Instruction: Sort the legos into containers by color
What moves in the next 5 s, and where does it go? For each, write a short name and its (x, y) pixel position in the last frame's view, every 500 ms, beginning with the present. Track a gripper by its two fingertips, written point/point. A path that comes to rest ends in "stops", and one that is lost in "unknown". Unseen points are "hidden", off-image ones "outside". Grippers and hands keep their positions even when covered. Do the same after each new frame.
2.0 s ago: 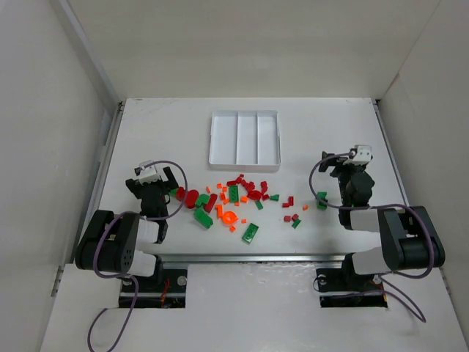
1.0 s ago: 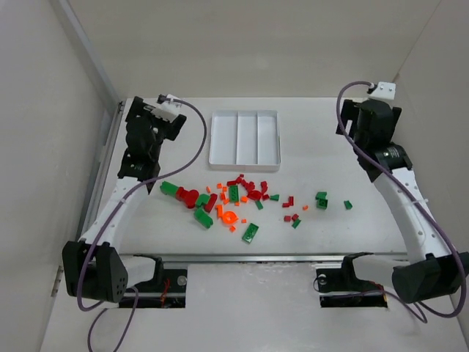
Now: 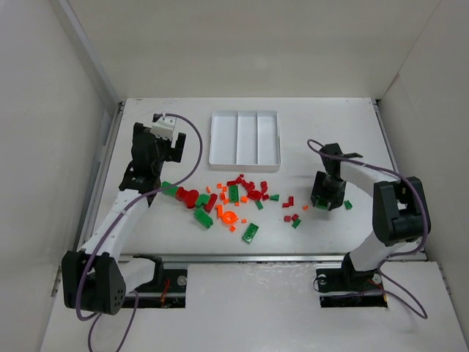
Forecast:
square green brick: (322, 204) hidden hidden (267, 150) stops
small rounded green brick: hidden (322, 195) (322, 195) (322, 195) (322, 195) (322, 195) (321, 194) (320, 193) (276, 144) (234, 118) hidden
small green brick: hidden (320, 197) (320, 197) (320, 197) (320, 197) (320, 197) (320, 197) (319, 196) (275, 147) (233, 120) hidden
robot's left gripper: (147, 135)/(176, 142) (147, 137)/(176, 144) (146, 140)/(175, 147) (147, 142)/(176, 149) (149, 141)/(178, 149) (150, 143)/(179, 150) (150, 142)/(178, 150) (149, 141)/(178, 150) (171, 135)/(195, 149) (212, 118)/(228, 131) (220, 119)/(229, 124)
robot's right gripper: (315, 205)/(329, 209) (313, 190)/(321, 192) (266, 128)/(273, 127) (258, 145)/(276, 143) (301, 151)/(324, 157) (310, 193)/(330, 197) (316, 191)/(325, 193) (318, 189)/(320, 189) (273, 135)/(274, 135) (231, 106)/(233, 107) (224, 113)/(226, 113)

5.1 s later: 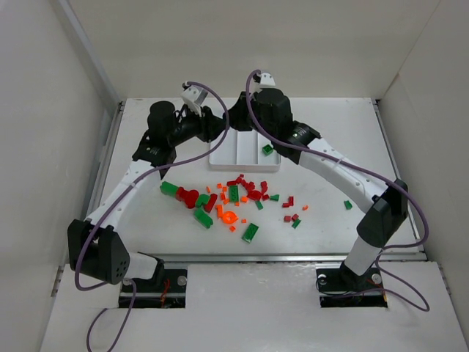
small rounded green brick: hidden hidden hidden (234, 132) (237, 142) (236, 141) (240, 139) (256, 135) hidden (263, 128) hidden
small green brick: hidden hidden hidden (231, 132) (234, 141) (233, 140) (229, 133) (217, 116) (210, 118) (214, 125) (228, 138)
robot's left gripper: (222, 119)/(228, 123) (224, 121)/(227, 123) (224, 123)/(227, 125) (230, 133)/(232, 136) (232, 140)/(233, 143) (232, 139)/(233, 143) (230, 136)/(232, 139) (213, 116)/(217, 117) (209, 119)/(212, 121) (211, 124)/(214, 126) (228, 140)/(230, 144)
robot's right gripper: (224, 114)/(226, 114) (224, 114)/(226, 114) (215, 114)/(235, 112) (251, 130)/(259, 117) (237, 151)/(239, 139) (233, 145)/(235, 138) (235, 145)/(236, 141) (260, 121)/(263, 120) (269, 118)/(272, 118) (253, 125)/(270, 119) (230, 142)/(230, 131)

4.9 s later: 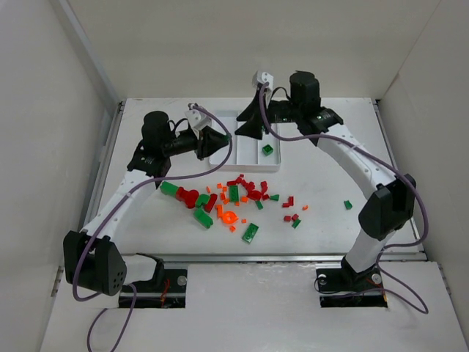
small green brick: (228, 138) hidden hidden hidden (227, 144) hidden hidden (269, 133) stops
robot's left gripper: (226, 137)/(228, 141) (229, 141)/(230, 145) (229, 142)/(230, 146) (229, 142)/(230, 146) (225, 131)/(234, 157) (202, 129)/(223, 146) (189, 129)/(213, 144) (188, 131)/(213, 146) (185, 142)/(210, 157) (182, 137)/(207, 153) (180, 135)/(206, 150)
robot's right gripper: (235, 132)/(236, 120) (230, 145)/(229, 138) (230, 146)/(229, 140) (229, 144)/(229, 141) (229, 144)/(229, 141) (254, 118)/(256, 117) (264, 127)/(275, 126) (292, 123)/(315, 125) (334, 185)/(356, 196) (334, 194)/(356, 202) (333, 201)/(346, 206)

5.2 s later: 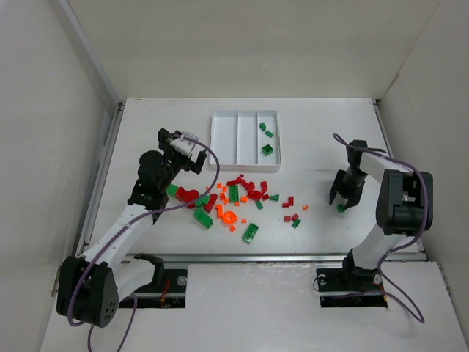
small green brick: (341, 208) (340, 208) (341, 209) hidden (271, 146) (270, 146) (270, 146) (270, 146) (270, 146) (270, 146) hidden
small red brick: (291, 200) (291, 200) (291, 200) (291, 200) (291, 200) (291, 200) (291, 200) (290, 193) (273, 163) (247, 141) (243, 147)
robot's left gripper: (180, 133)/(205, 149) (180, 136)/(206, 152) (179, 136)/(203, 152) (180, 148)/(202, 166) (182, 148)/(203, 167) (182, 145)/(204, 165) (184, 145)/(205, 165) (184, 145)/(205, 165) (185, 151)/(205, 170) (185, 159)/(205, 178) (186, 163)/(206, 181)
robot's right gripper: (332, 204)/(344, 209) (331, 206)/(344, 211) (337, 211)/(340, 212) (283, 150)/(286, 150) (258, 148)/(275, 146) (284, 173)/(296, 173) (285, 195)/(296, 195) (289, 198)/(291, 198) (275, 152)/(278, 152) (243, 138)/(254, 138) (255, 146)/(267, 143)

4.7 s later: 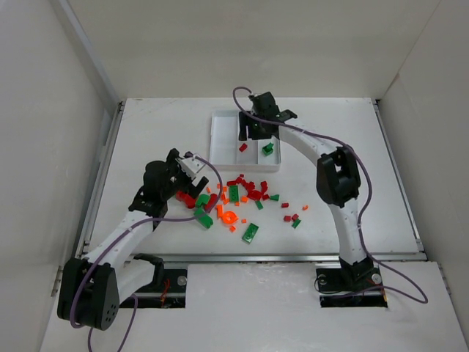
small red brick: (264, 184) (264, 184) (264, 184) (265, 184) hidden hidden (252, 155) stops
small red brick: (264, 190) (264, 190) (264, 190) (265, 190) (265, 190) (265, 190) (265, 190) (263, 189) (262, 188) hidden (243, 157)
robot's left gripper: (185, 159)/(205, 179) (184, 164)/(207, 178) (180, 171)/(204, 182) stops
robot's right gripper: (240, 138)/(255, 137) (260, 173)/(271, 169) (259, 184)/(269, 181) (263, 184)/(267, 182) (244, 136)/(249, 134) (244, 144)/(260, 139) (265, 187)/(278, 183) (259, 190)/(270, 187) (259, 188)/(262, 187) (249, 146)/(252, 145) (245, 144)/(262, 138)

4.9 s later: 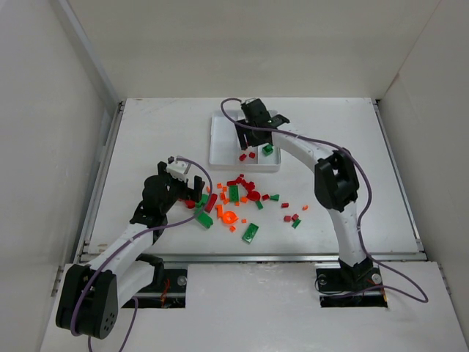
small green wedge brick: (274, 197) hidden hidden hidden hidden hidden hidden (270, 138) (270, 138) hidden hidden
small red brick: (285, 205) (285, 205) (285, 205) (285, 205) (285, 205) (285, 205) (285, 205) (285, 205) (285, 205) (270, 173) hidden
robot's right gripper: (244, 145)/(261, 140) (263, 173)/(279, 165) (270, 205)/(280, 195) (272, 200)/(274, 197) (269, 153)/(273, 152) (263, 147)/(277, 145) (275, 148)/(292, 145) (276, 201)/(291, 197) (281, 204)/(286, 203) (271, 184)/(277, 183) (244, 135)/(252, 134)

